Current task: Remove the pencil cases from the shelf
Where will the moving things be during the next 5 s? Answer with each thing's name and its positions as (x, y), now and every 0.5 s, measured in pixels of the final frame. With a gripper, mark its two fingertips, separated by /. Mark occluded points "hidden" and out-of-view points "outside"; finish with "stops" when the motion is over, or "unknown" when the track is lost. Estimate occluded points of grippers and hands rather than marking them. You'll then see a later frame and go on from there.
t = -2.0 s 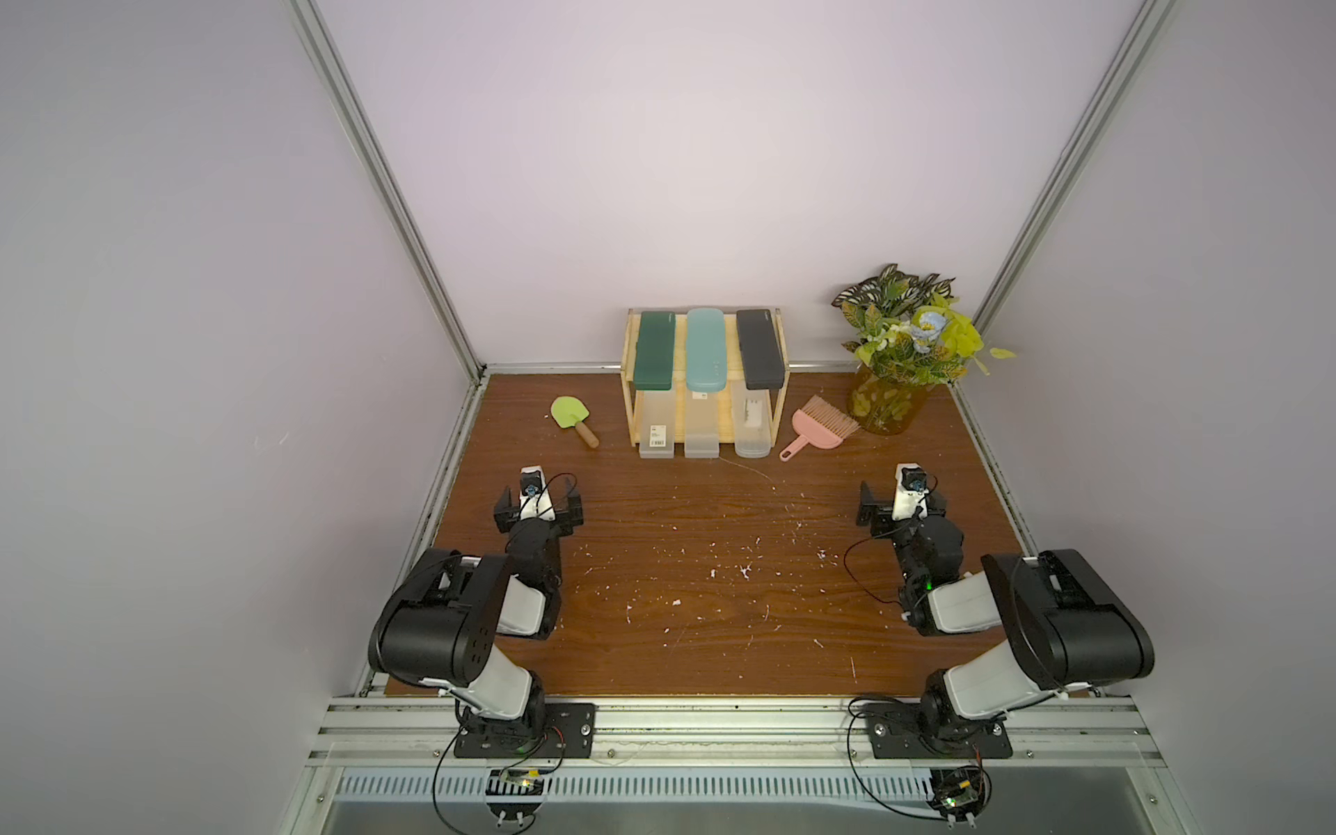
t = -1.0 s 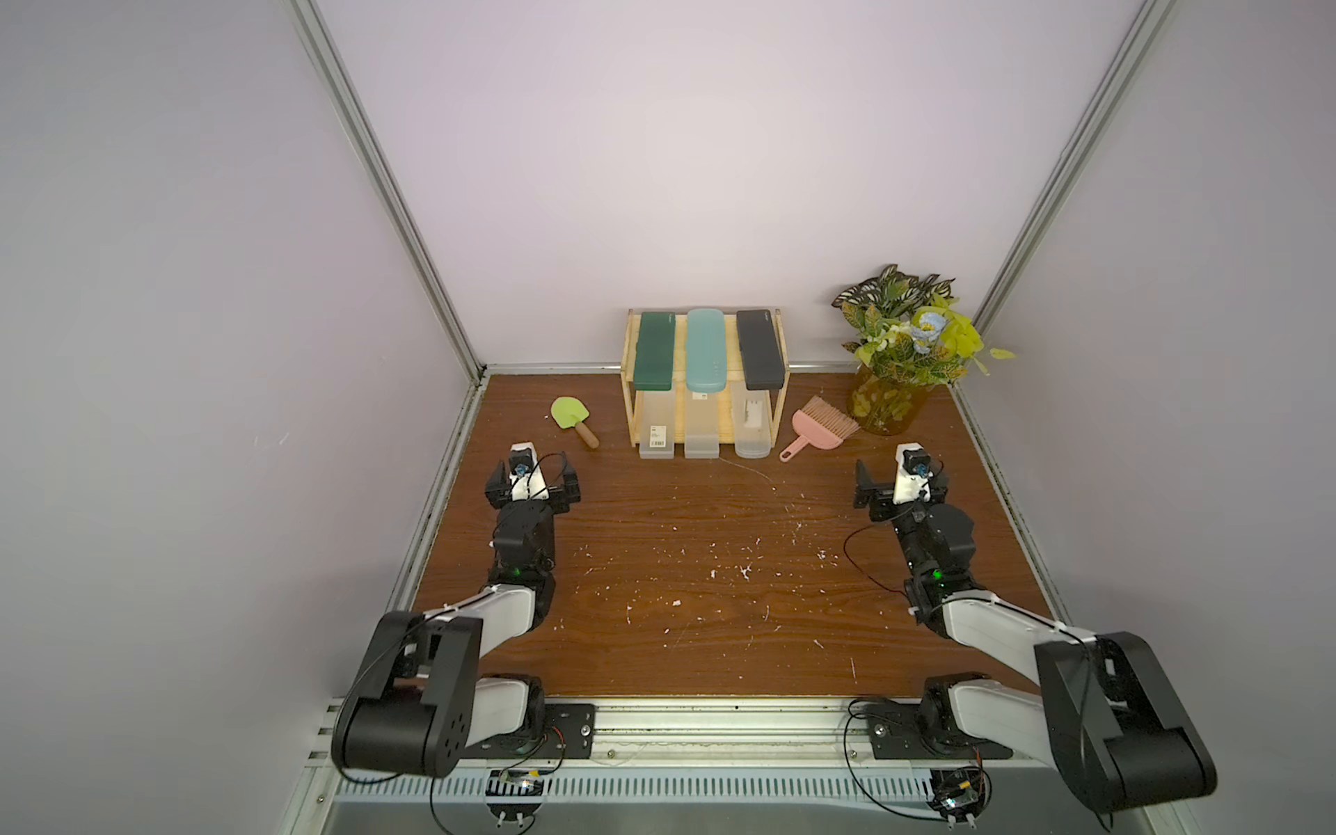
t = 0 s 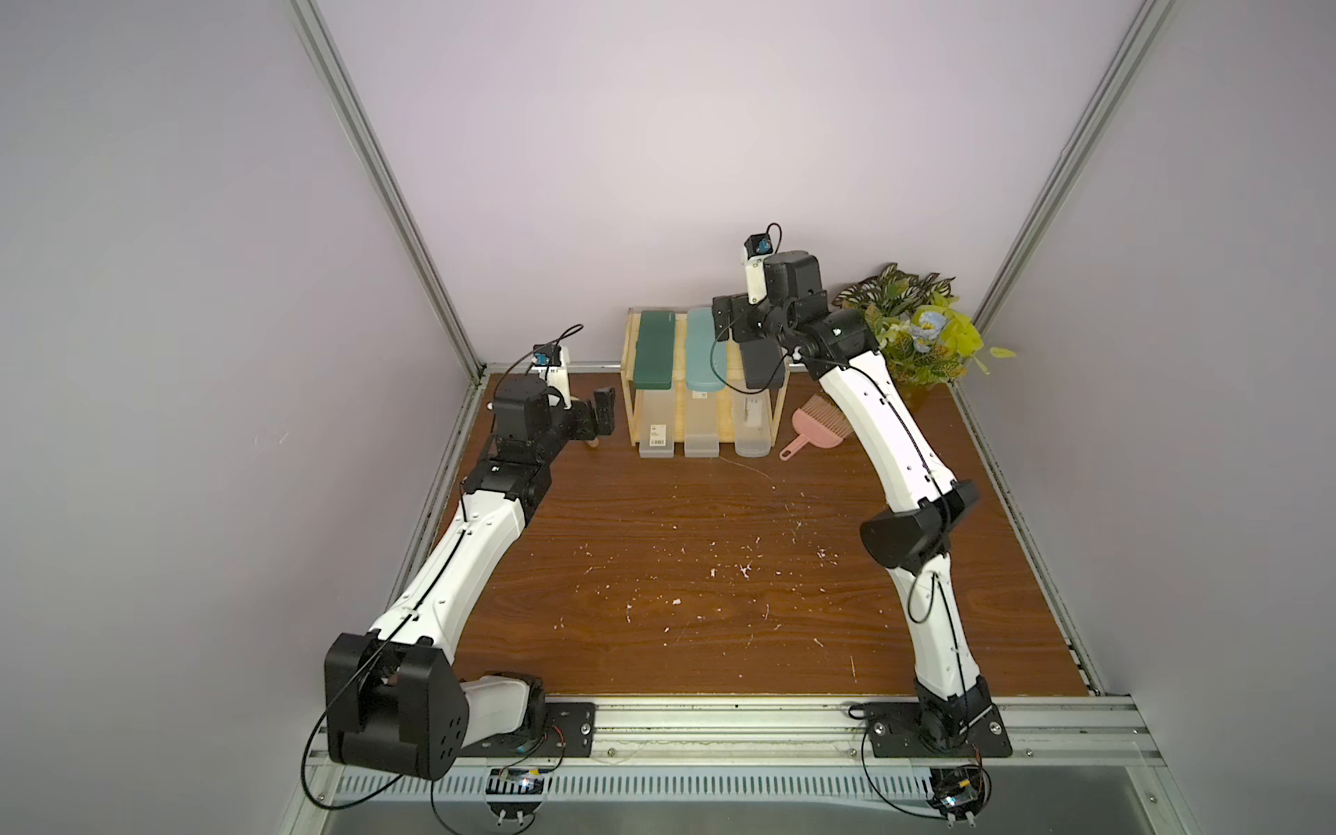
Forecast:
black pencil case: (760, 349) (760, 349) (760, 349) (760, 349) (753, 349) (750, 349) (772, 385) (810, 454) (848, 522) (859, 535) (862, 531)
robot's left gripper: (563, 392)/(613, 391) (567, 400)/(616, 399) (569, 407)/(617, 405) (569, 409)/(617, 407) (569, 409)/(617, 407) (568, 410)/(617, 407) (568, 410)/(617, 408) (568, 410)/(616, 408) (573, 424)/(620, 420) stops
robot's right gripper: (722, 311)/(773, 303) (742, 351)/(789, 346) (739, 353)/(786, 348) (737, 359)/(784, 354) (737, 365)/(780, 360) (744, 364)/(779, 361) (751, 355)/(787, 353) (811, 395)/(852, 392) (847, 541)/(886, 542) (848, 549)/(884, 555) (849, 550)/(884, 558)

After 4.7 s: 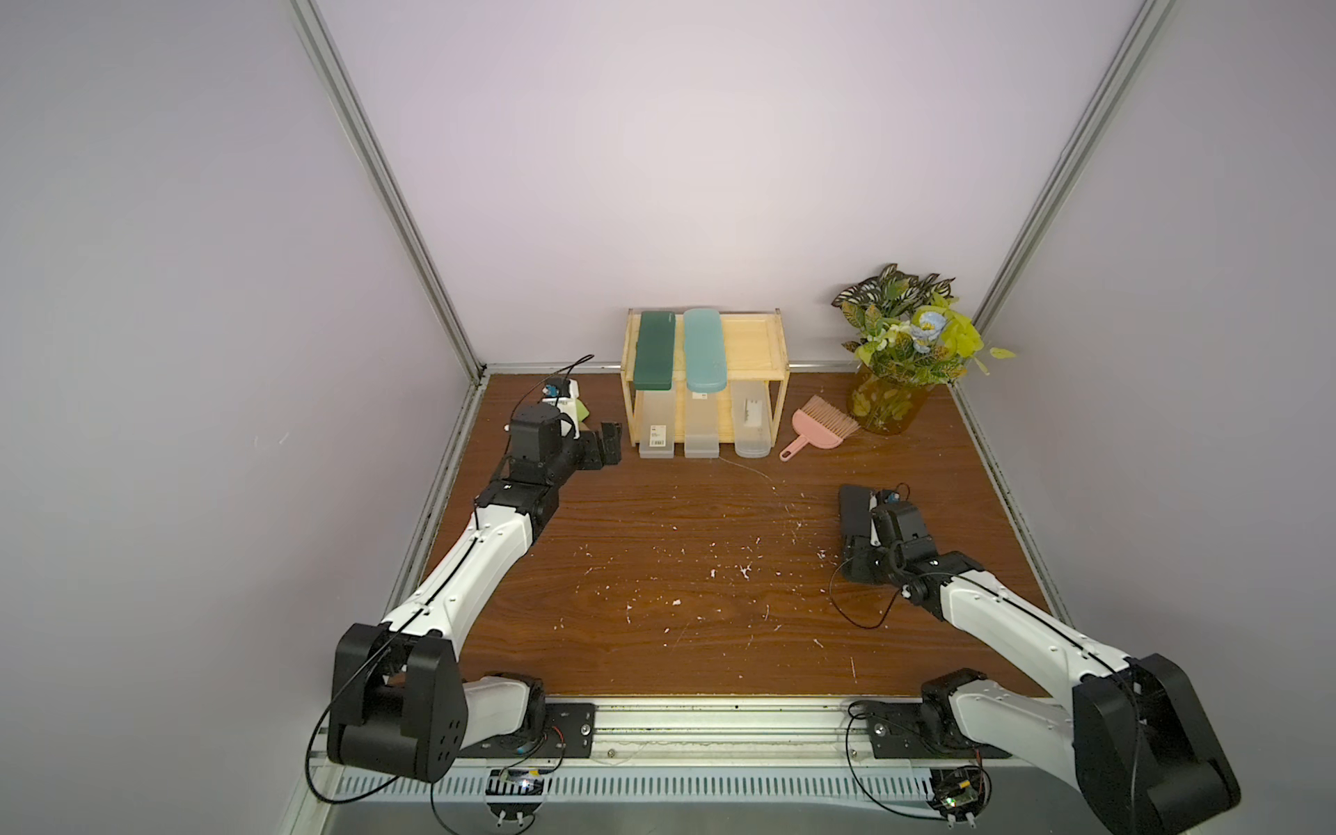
robot's left gripper: (573, 428)/(620, 425) (572, 429)/(619, 425) (573, 430)/(620, 426) (571, 430)/(619, 426) (570, 430)/(618, 426) (570, 430)/(618, 426) (571, 421)/(618, 417) (571, 392)/(620, 388) (567, 415)/(616, 410) stops
robot's right gripper: (847, 550)/(883, 557) (850, 550)/(891, 561) (847, 533)/(896, 544) (844, 522)/(883, 529) (844, 527)/(881, 529) (838, 529)/(883, 531) (829, 483)/(879, 482) (760, 350)/(812, 345) (690, 368)/(734, 364) stops

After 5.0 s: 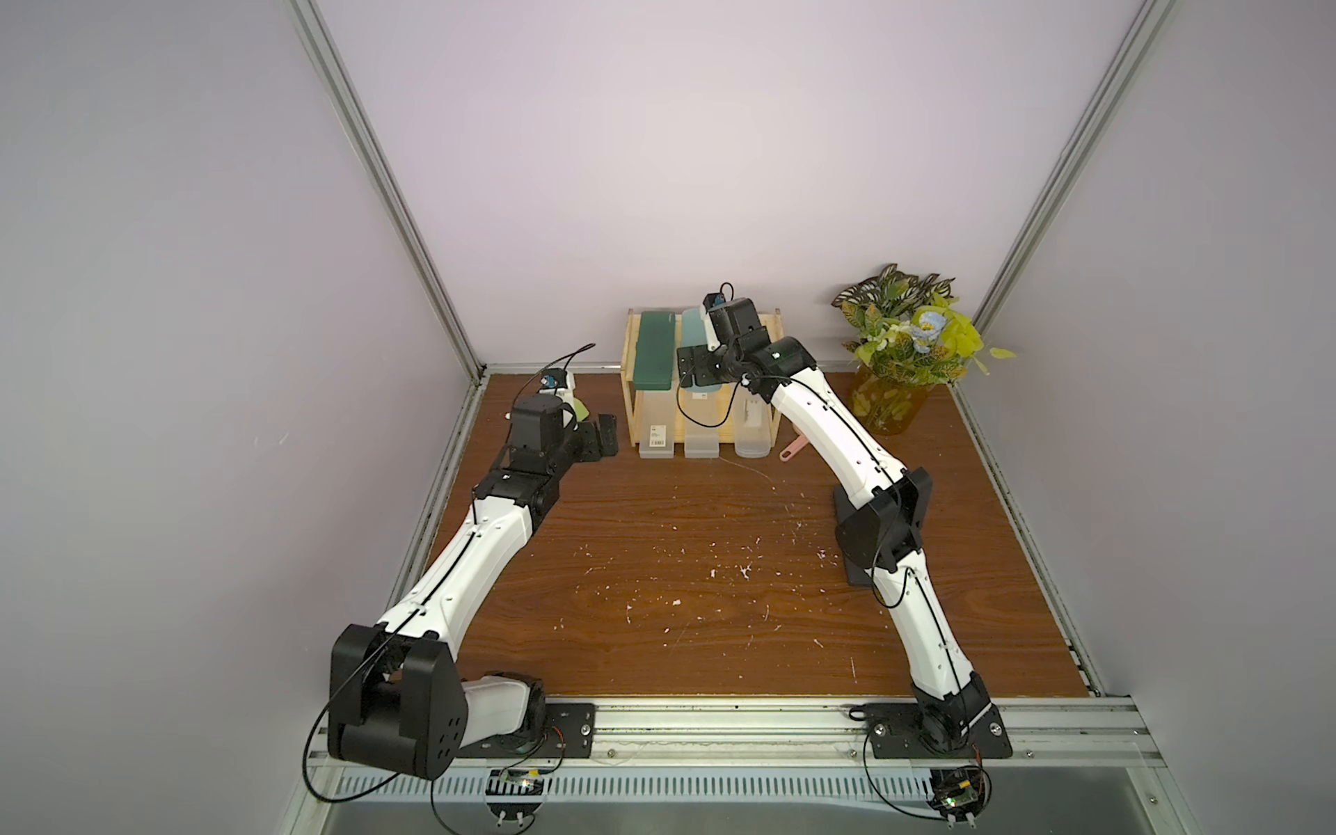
light blue pencil case: (704, 349) (702, 349) (698, 343) (724, 337) (778, 417) (833, 503) (815, 532) (804, 531) stops
robot's right gripper: (685, 365)/(731, 359) (681, 371)/(727, 363) (697, 365)/(732, 361) (720, 359)/(756, 355) (771, 398)/(812, 391) (826, 532)/(867, 530) (806, 549)/(843, 550) (795, 553)/(831, 555) (789, 552)/(825, 555) (786, 554)/(827, 558) (785, 515)/(834, 518)

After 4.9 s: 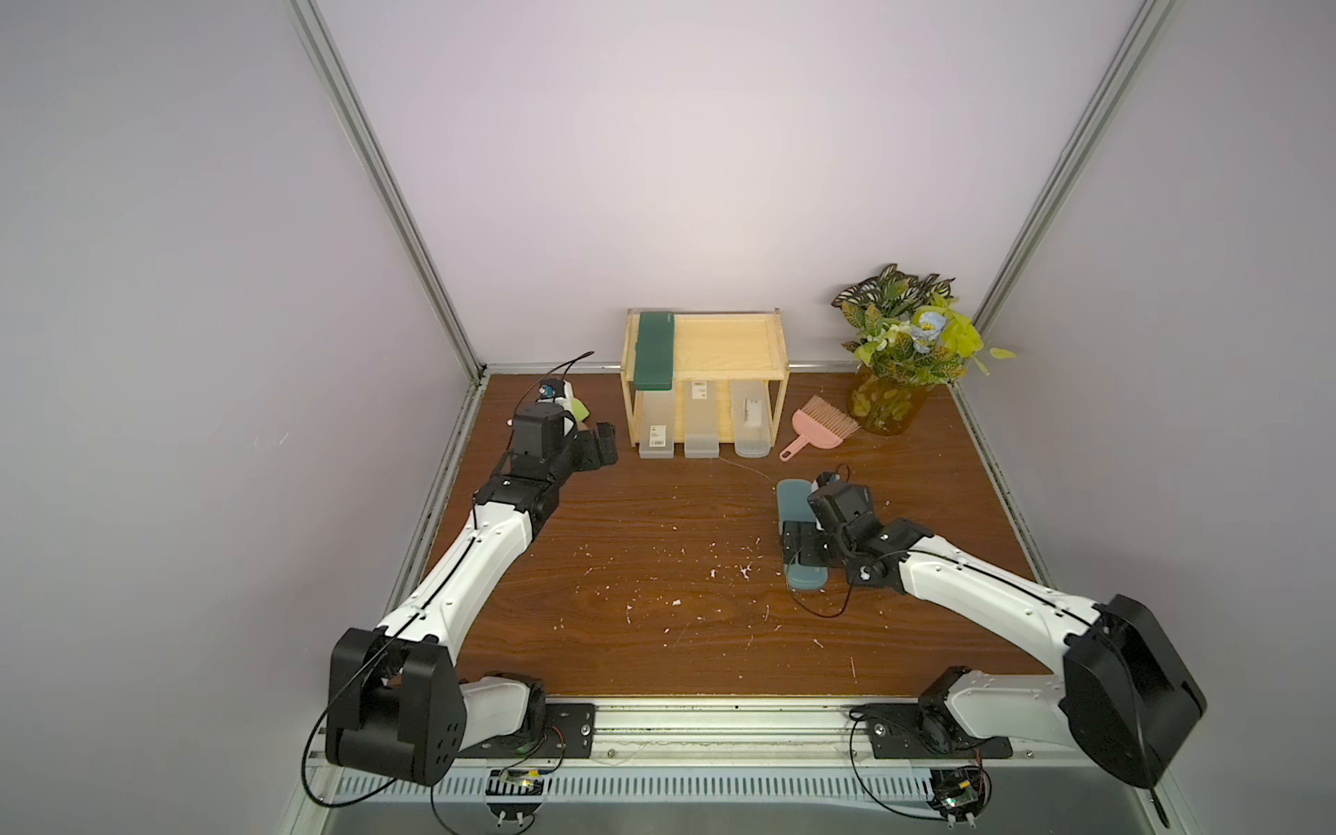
dark green pencil case: (655, 351) (655, 351) (655, 351) (655, 351) (655, 351) (659, 362) (662, 373) (666, 384) (676, 518) (682, 528) (685, 532)
robot's left gripper: (565, 434)/(613, 426) (587, 361)/(638, 356) (624, 321)/(673, 320) (636, 334)/(683, 335) (639, 342)/(685, 341) (646, 347)/(679, 345) (648, 347)/(681, 345) (651, 352)/(689, 350) (638, 417)/(686, 412) (649, 495)/(698, 491) (655, 520)/(701, 512)
robot's right gripper: (786, 539)/(835, 543) (793, 459)/(846, 457) (795, 473)/(847, 470) (794, 478)/(844, 476) (795, 480)/(844, 478) (798, 485)/(847, 483) (802, 481)/(850, 479) (803, 469)/(853, 466) (809, 464)/(859, 460) (804, 486)/(852, 481) (798, 498)/(844, 490)

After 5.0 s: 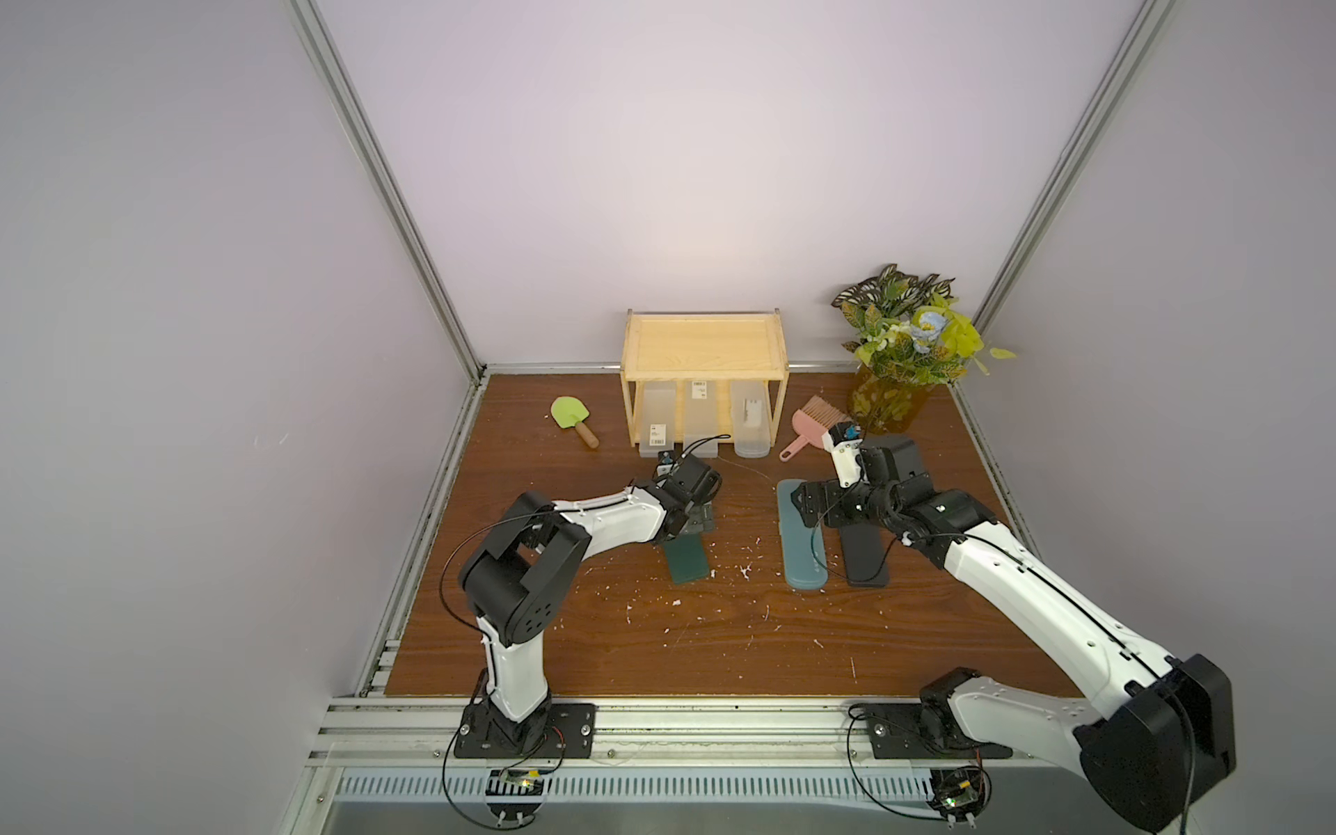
dark green pencil case: (685, 532) (679, 536) (714, 513) (747, 493) (752, 495) (749, 495) (748, 495) (753, 495) (750, 507) (745, 522) (751, 526)
robot's left gripper: (655, 520)/(701, 512) (664, 521)/(692, 516) (732, 483)/(754, 485) (759, 475)/(759, 479) (765, 470)/(760, 477) (764, 469)/(758, 478) (762, 469)/(755, 480) (695, 433)/(716, 439) (608, 466)/(659, 463) (604, 480)/(655, 479) (612, 488)/(662, 488)
robot's right gripper: (798, 498)/(844, 490) (796, 498)/(842, 490) (781, 492)/(803, 487) (787, 517)/(791, 487) (766, 516)/(774, 493) (744, 516)/(748, 494) (743, 513)/(745, 497) (742, 508)/(758, 499) (739, 530)/(771, 526) stops

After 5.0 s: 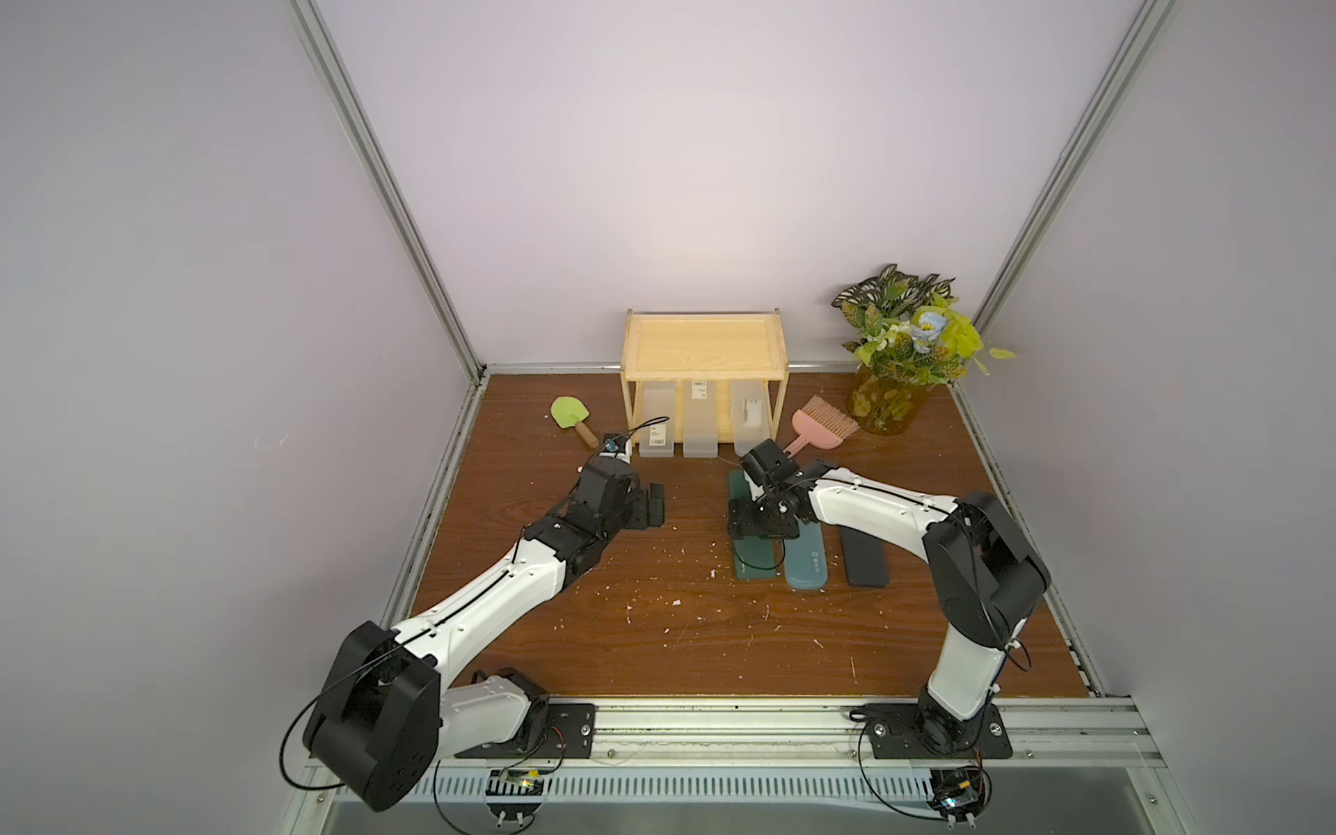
robot's left gripper: (612, 488)/(662, 488) (619, 493)/(667, 495) (627, 470)/(676, 470) (638, 452)/(686, 450) (635, 451)/(682, 449) stops
robot's right gripper: (735, 529)/(770, 529) (726, 529)/(772, 530) (731, 451)/(781, 447) (743, 526)/(790, 521) (729, 538)/(774, 534) (721, 529)/(767, 526) (724, 528)/(769, 526) (727, 535)/(774, 533) (724, 528)/(767, 526) (729, 530)/(765, 529) (733, 536)/(779, 536)

